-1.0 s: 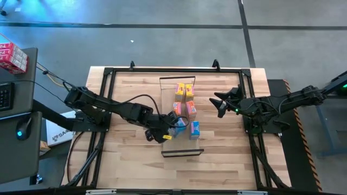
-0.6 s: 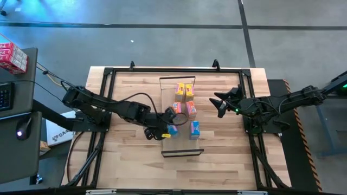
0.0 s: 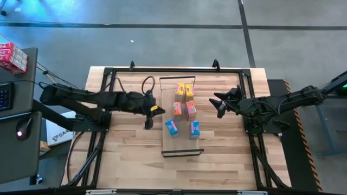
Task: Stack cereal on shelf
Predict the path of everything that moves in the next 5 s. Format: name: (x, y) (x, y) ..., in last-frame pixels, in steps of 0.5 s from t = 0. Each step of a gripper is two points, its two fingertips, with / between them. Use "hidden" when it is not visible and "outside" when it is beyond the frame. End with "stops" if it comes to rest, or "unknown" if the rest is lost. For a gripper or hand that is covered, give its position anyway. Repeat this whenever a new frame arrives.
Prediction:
robot's left gripper: (165, 112)/(165, 112) (165, 120)/(165, 120) (168, 127)/(168, 127) (169, 125)/(169, 125) (170, 123)/(170, 123) (168, 124)/(168, 124) (170, 129)/(170, 129) (170, 127)/(170, 127) (162, 118)/(162, 118) (146, 91)/(146, 91) (137, 92)/(137, 92)

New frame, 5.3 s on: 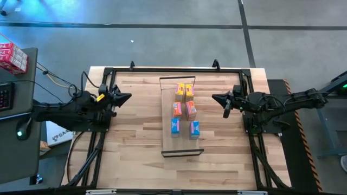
robot's left gripper: (132, 95)/(132, 95) (130, 98)/(130, 98) (133, 100)/(133, 100) (134, 105)/(134, 105) stops
robot's right gripper: (212, 96)/(212, 96) (212, 96)/(212, 96) (212, 97)/(212, 97) (213, 104)/(213, 104) (221, 110)/(221, 110) (218, 115)/(218, 115) stops

